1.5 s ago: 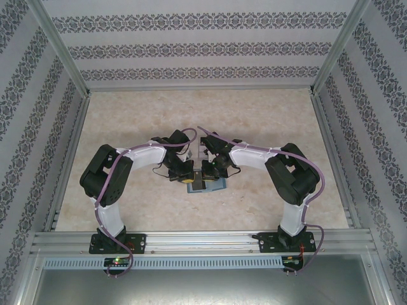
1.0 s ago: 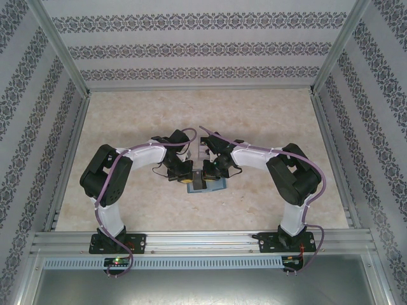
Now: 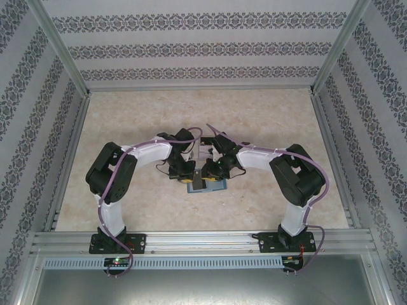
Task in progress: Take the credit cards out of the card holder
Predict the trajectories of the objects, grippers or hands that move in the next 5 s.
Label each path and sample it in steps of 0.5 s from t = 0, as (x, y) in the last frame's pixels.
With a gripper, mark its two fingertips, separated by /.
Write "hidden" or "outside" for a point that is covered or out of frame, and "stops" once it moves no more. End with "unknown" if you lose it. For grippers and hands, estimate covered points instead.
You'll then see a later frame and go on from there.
black credit card: (199, 180) (199, 180) (199, 180) (198, 180) (198, 179) (205, 177) (209, 177) (210, 177) (207, 177) (208, 174) (208, 171)
robot's right gripper: (201, 178)/(205, 179) (200, 178)/(204, 179) (200, 179)/(203, 180) (201, 178)/(202, 179) (202, 177)/(202, 177) (209, 174)/(209, 174) (212, 175)/(212, 175) (212, 174)/(213, 174) (206, 175)/(208, 175) stops

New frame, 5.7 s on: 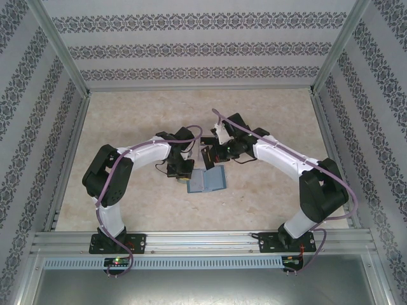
black credit card: (208, 158) (210, 151) (212, 145) (213, 140) (212, 140) stops
robot's left gripper: (188, 179)/(188, 179) (186, 178)/(187, 178) (185, 175)/(186, 175) (183, 174)/(183, 174) (181, 174)/(181, 174) (179, 177)/(179, 177) (178, 178)/(178, 178) (178, 178)/(178, 178) (183, 176)/(184, 176) (186, 176)/(186, 176) (187, 176)/(187, 176)
robot's right gripper: (208, 158)/(208, 158) (211, 147)/(211, 147) (215, 145)/(215, 145) (214, 138)/(214, 137) (212, 135)/(212, 135) (212, 140)/(212, 140) (211, 143)/(211, 142) (210, 137)/(210, 134) (206, 136)/(206, 136) (201, 155)/(201, 155) (196, 163)/(196, 163)

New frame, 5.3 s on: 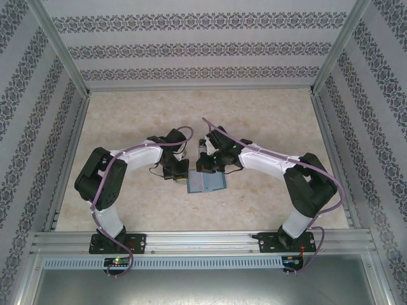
robot's left gripper: (186, 178)/(186, 178) (185, 182)/(185, 182) (185, 182)/(185, 182) (185, 182)/(185, 181) (191, 179)/(191, 179) (194, 181)/(194, 181) (194, 181)/(194, 181) (193, 178)/(194, 178) (191, 177)/(191, 177) (192, 179)/(192, 179) (195, 178)/(195, 178)
robot's right gripper: (195, 171)/(195, 171) (190, 181)/(190, 181) (191, 183)/(191, 183) (195, 182)/(195, 182) (198, 182)/(198, 182) (198, 181)/(198, 181) (203, 183)/(203, 183) stops

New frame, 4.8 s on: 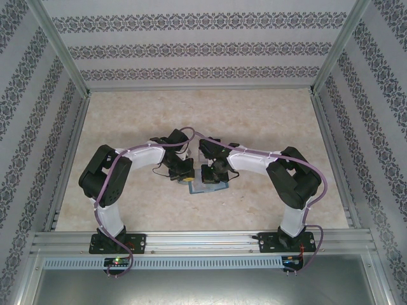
robot's left gripper: (194, 179)/(194, 179) (197, 177)/(198, 176) (195, 176)/(198, 175) (196, 176)/(201, 174) (199, 174)/(203, 172) (208, 172)/(212, 170) (215, 174)/(219, 171) (215, 171)/(219, 168) (204, 159)/(207, 156) (194, 170)/(196, 169) (191, 174)/(193, 173)
robot's right gripper: (205, 183)/(205, 183) (205, 183)/(205, 183) (205, 183)/(205, 183) (205, 183)/(205, 183) (207, 181)/(207, 181) (219, 172)/(220, 173) (223, 171)/(224, 171) (216, 178)/(216, 178) (207, 181)/(208, 181) (204, 180)/(204, 180) (210, 180)/(210, 180)

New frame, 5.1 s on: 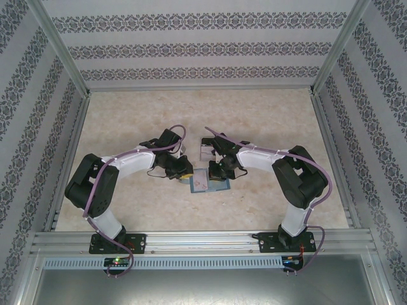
robot's left gripper: (191, 175)/(193, 174) (190, 179)/(191, 179) (196, 181)/(196, 181) (196, 182)/(196, 182) (197, 181)/(197, 181) (197, 181)/(197, 181) (196, 181)/(197, 181) (198, 179)/(199, 179) (201, 182)/(201, 182) stops
robot's right gripper: (210, 180)/(210, 180) (212, 180)/(212, 180) (205, 178)/(206, 178) stops

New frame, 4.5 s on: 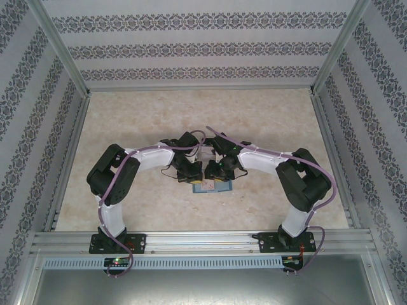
pale pink credit card: (207, 181) (207, 181) (207, 179) (209, 179) (212, 179) (215, 178) (218, 177) (219, 174) (218, 166) (216, 154) (215, 152)
robot's left gripper: (201, 182)/(201, 182) (201, 182)/(201, 182) (201, 182)/(202, 182) (202, 182)/(202, 182) (202, 182)/(202, 182) (201, 182)/(202, 182) (201, 180)/(201, 180) (202, 177)/(202, 177) (194, 171)/(195, 171) (185, 175)/(186, 175) (182, 175)/(183, 175)
robot's right gripper: (205, 179)/(212, 180) (204, 179)/(210, 181) (203, 177)/(206, 178) (207, 178)/(207, 178) (212, 178)/(212, 178) (214, 177)/(214, 177) (217, 175)/(217, 175) (217, 172)/(217, 172) (216, 163)/(216, 163) (213, 150)/(213, 150) (213, 143)/(213, 143)

